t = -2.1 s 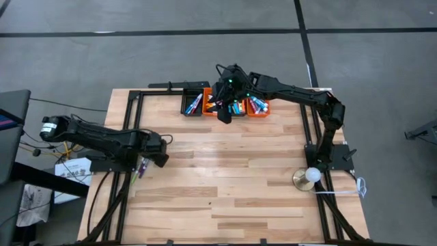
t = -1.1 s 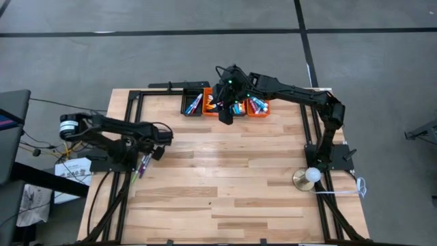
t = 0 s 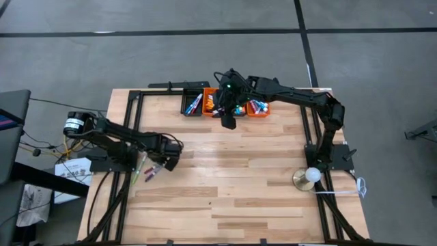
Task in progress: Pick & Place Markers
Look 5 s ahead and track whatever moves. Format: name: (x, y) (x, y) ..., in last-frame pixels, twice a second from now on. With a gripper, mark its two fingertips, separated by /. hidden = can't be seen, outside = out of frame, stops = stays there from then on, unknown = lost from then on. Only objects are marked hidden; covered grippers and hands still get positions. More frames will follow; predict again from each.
purple-capped marker: (155, 172) (162, 180) (169, 185) (177, 191) (183, 193) (189, 197) (196, 199) (201, 202) (203, 202) stops
maroon-capped marker: (155, 166) (160, 175) (165, 181) (170, 187) (173, 191) (177, 193) (176, 193) (176, 192) (173, 185) (170, 179) (168, 175)
robot's left gripper: (158, 158)/(160, 159) (163, 162)/(164, 163) (168, 165)/(169, 166) (172, 182)/(173, 183) (173, 182)/(176, 187) (176, 180)/(180, 187) (177, 183)/(182, 189) (180, 182)/(184, 188) (175, 178)/(180, 184) (176, 177)/(177, 179) (182, 160)/(182, 161)
robot's right gripper: (212, 117)/(212, 111) (216, 118)/(215, 112) (218, 122)/(217, 116) (219, 124)/(218, 118) (220, 124)/(218, 118) (220, 124)/(218, 118) (220, 124)/(218, 118) (221, 124)/(219, 119) (221, 125)/(219, 119) (222, 133)/(220, 128) (220, 137)/(219, 133)

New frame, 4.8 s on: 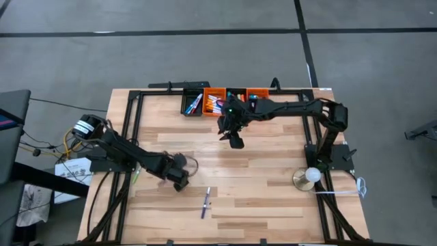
maroon-capped marker: (168, 175) hidden hidden (195, 105) stops
robot's left gripper: (178, 170)/(178, 171) (188, 136)/(189, 137) (192, 94)/(193, 95) (193, 89)/(194, 90) (196, 92)/(197, 93) (197, 97)/(200, 100) (200, 135)/(201, 139) (193, 165)/(194, 169) (184, 171)/(184, 175) stops
robot's right gripper: (220, 140)/(219, 135) (221, 130)/(220, 125) (218, 126)/(217, 121) (219, 129)/(218, 124) (219, 128)/(218, 123) (221, 130)/(220, 125) (226, 147)/(224, 142) (224, 175)/(221, 171) (212, 192)/(208, 188) (212, 197)/(208, 193) (208, 195)/(204, 192)

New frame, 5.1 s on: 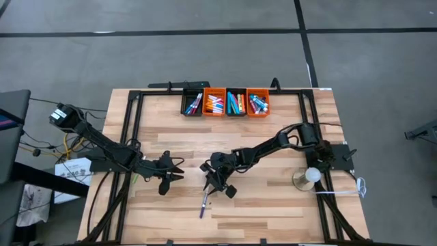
purple-capped marker: (205, 202) (206, 202) (206, 202) (206, 202) (205, 201) (203, 200) (201, 199) (201, 180) (202, 149) (195, 119) (199, 115)
robot's left gripper: (184, 173)/(184, 177) (184, 173)/(185, 177) (184, 173)/(185, 177) (184, 173)/(185, 177) (184, 173)/(185, 177) (184, 173)/(185, 177) (184, 173)/(185, 177) (185, 173)/(185, 177) (186, 173)/(186, 177) (186, 173)/(186, 177) (188, 156)/(189, 160)
robot's right gripper: (208, 195)/(204, 191) (209, 192)/(206, 188) (211, 189)/(208, 185) (210, 191)/(207, 187) (209, 194)/(205, 190) (209, 193)/(207, 192) (209, 194)/(209, 193) (210, 177)/(210, 177) (213, 144)/(213, 144) (207, 116)/(207, 115) (211, 112)/(210, 111)

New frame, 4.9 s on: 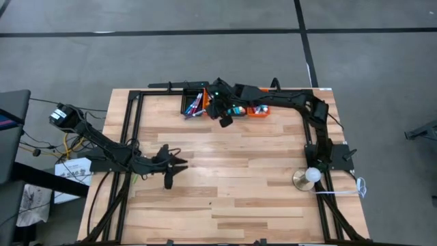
purple-capped marker: (198, 113) (202, 120) (201, 125) (198, 129) (192, 132) (191, 132) (192, 132) (189, 114) (191, 102) stops
robot's left gripper: (188, 163)/(189, 167) (188, 135)/(190, 138) (190, 131)/(193, 138) (189, 130)/(193, 138) (190, 132)/(192, 138) (191, 134)/(192, 135) (192, 134)/(192, 135) (187, 119)/(187, 120) (187, 106)/(188, 106) stops
robot's right gripper: (208, 110)/(208, 110) (212, 115)/(211, 114) (210, 121)/(210, 120) (206, 126)/(205, 125) (203, 127)/(203, 126) (204, 127)/(203, 126) (205, 124)/(203, 120) (216, 111)/(212, 102) (207, 117)/(208, 107) (200, 132)/(200, 122) (197, 143)/(196, 133)

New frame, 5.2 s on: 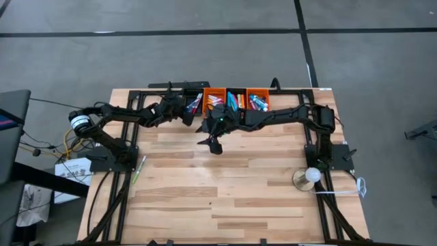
robot's left gripper: (186, 107)/(188, 109) (186, 110)/(190, 113) (183, 107)/(189, 112) (176, 122)/(182, 127) (165, 147)/(171, 152) (151, 162)/(159, 166) (149, 157)/(157, 160) (160, 154)/(165, 161) (167, 147)/(170, 155) (170, 127)/(174, 135) (175, 147)/(178, 156)
robot's right gripper: (197, 143)/(196, 133) (197, 145)/(196, 134) (197, 148)/(195, 138) (198, 147)/(196, 137) (206, 149)/(204, 138) (210, 157)/(206, 146) (211, 163)/(206, 151) stops

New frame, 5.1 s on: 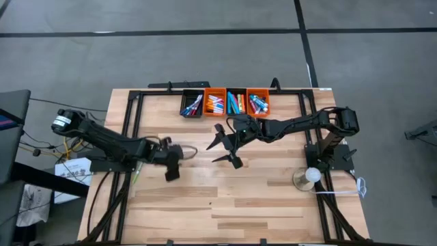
robot's left gripper: (179, 154)/(181, 163) (180, 175)/(179, 185) (175, 173)/(175, 182) (164, 175)/(169, 179) (146, 176)/(152, 181) (163, 183)/(167, 186) (163, 180)/(167, 183) (162, 179)/(165, 181) (164, 175)/(167, 178) (164, 173)/(167, 175) (164, 168)/(167, 170)
robot's right gripper: (212, 161)/(207, 150) (210, 139)/(208, 128) (215, 135)/(211, 125) (221, 146)/(214, 137) (223, 153)/(215, 144) stops

